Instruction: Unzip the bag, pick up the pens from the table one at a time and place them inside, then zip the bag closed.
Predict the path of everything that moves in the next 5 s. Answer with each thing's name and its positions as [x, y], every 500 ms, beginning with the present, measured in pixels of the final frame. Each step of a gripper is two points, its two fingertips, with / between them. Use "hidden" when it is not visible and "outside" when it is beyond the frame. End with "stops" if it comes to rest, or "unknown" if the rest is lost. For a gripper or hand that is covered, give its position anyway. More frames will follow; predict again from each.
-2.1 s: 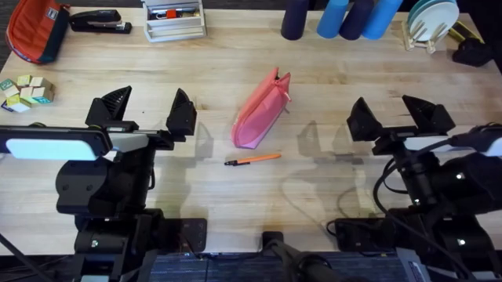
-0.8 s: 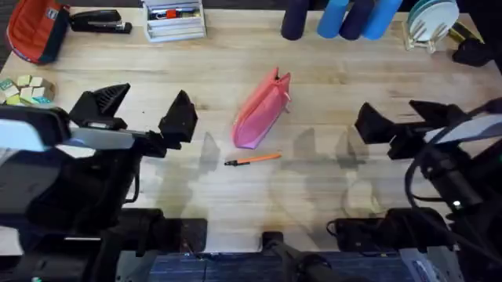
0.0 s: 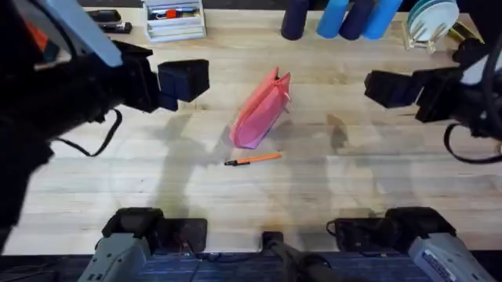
robot's left gripper: [152, 51]/[200, 61] [165, 48]/[210, 61] [197, 87]/[233, 101] [199, 97]/[235, 117] [208, 106]/[241, 120] [217, 101]/[249, 118] [234, 114]/[262, 134] [238, 117]/[260, 133] [242, 127]/[246, 130] stops
robot's right gripper: [371, 73]/[415, 70] [367, 69]/[410, 66] [367, 69]/[411, 66] [367, 69]/[411, 65] [367, 69]/[411, 65] [367, 69]/[411, 65] [367, 69]/[411, 65] [367, 69]/[411, 65] [367, 70]/[412, 64] [367, 70]/[411, 64] [343, 77]/[376, 73]

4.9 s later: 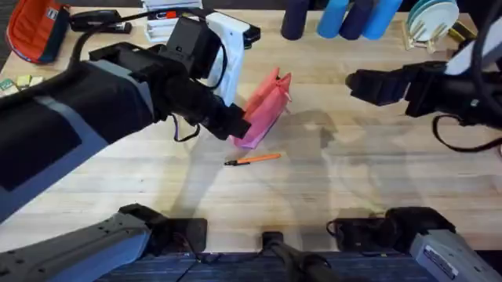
robot's right gripper: [350, 74]/[386, 70] [324, 84]/[349, 88] [316, 86]/[341, 91] [305, 78]/[329, 83] [282, 83]/[307, 85] [275, 85]/[298, 87] [272, 84]/[295, 86] [272, 87]/[286, 88] [279, 87]/[281, 87] [280, 84]/[281, 85] [284, 77]/[284, 77]

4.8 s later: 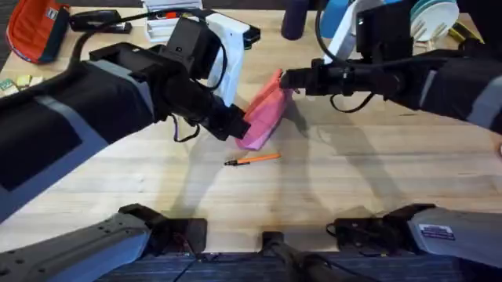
pink zippered pouch: [264, 110] [263, 108] [259, 105] [253, 103] [252, 103] [264, 109] stops
robot's right gripper: [282, 81]/[282, 81] [285, 71]/[285, 71] [261, 81]/[261, 81] [249, 89]/[249, 88] [249, 89]/[249, 88] [261, 76]/[290, 76] [273, 62]/[302, 64] [269, 75]/[303, 76] [268, 71]/[300, 83] [257, 82]/[287, 92] [259, 85]/[282, 94]

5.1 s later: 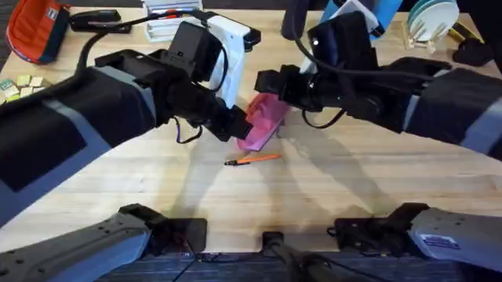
robot's right gripper: [261, 88]/[279, 94] [269, 92]/[273, 93] [271, 92]/[271, 92] [267, 90]/[267, 90] [263, 110]/[263, 110] [250, 121]/[250, 121] [249, 118]/[259, 112] [261, 123]/[291, 104] [274, 103]/[303, 78] [281, 83]/[306, 52] [288, 63]/[300, 14]

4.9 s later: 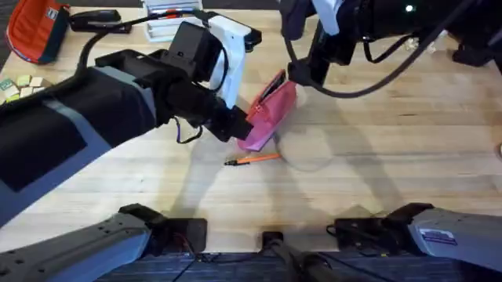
robot's left gripper: [247, 128]/[247, 128] [247, 128]/[247, 128] [247, 128]/[247, 128] [247, 128]/[247, 128] [242, 123]/[253, 131] [234, 109]/[262, 129] [204, 88]/[242, 118] [187, 78]/[231, 111] stops
robot's right gripper: [287, 63]/[302, 15] [287, 68]/[291, 18] [284, 62]/[284, 61] [275, 79]/[275, 78] [274, 84]/[274, 84] [274, 84]/[274, 84] [274, 84]/[274, 84] [272, 89]/[272, 89] [269, 100]/[269, 100] [270, 108]/[264, 93] [273, 115]/[261, 82]

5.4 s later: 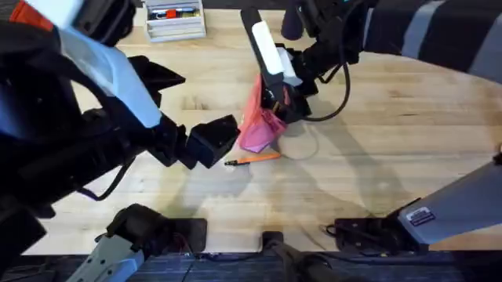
robot's left gripper: [186, 79]/[230, 112] [186, 80]/[230, 113] [186, 80]/[230, 113] [186, 80]/[230, 113] [186, 80]/[230, 113] [186, 80]/[230, 113] [186, 80]/[230, 113] [186, 80]/[230, 113] [186, 80]/[230, 112] [177, 105]/[216, 146] [174, 107]/[212, 152]
robot's right gripper: [273, 114]/[261, 81] [272, 100]/[267, 60] [288, 109]/[292, 68] [293, 133]/[293, 93] [299, 138]/[298, 93] [290, 174]/[282, 130] [289, 173]/[282, 133] [284, 175]/[277, 139] [278, 172]/[271, 135] [272, 169]/[267, 133] [266, 179]/[259, 144]

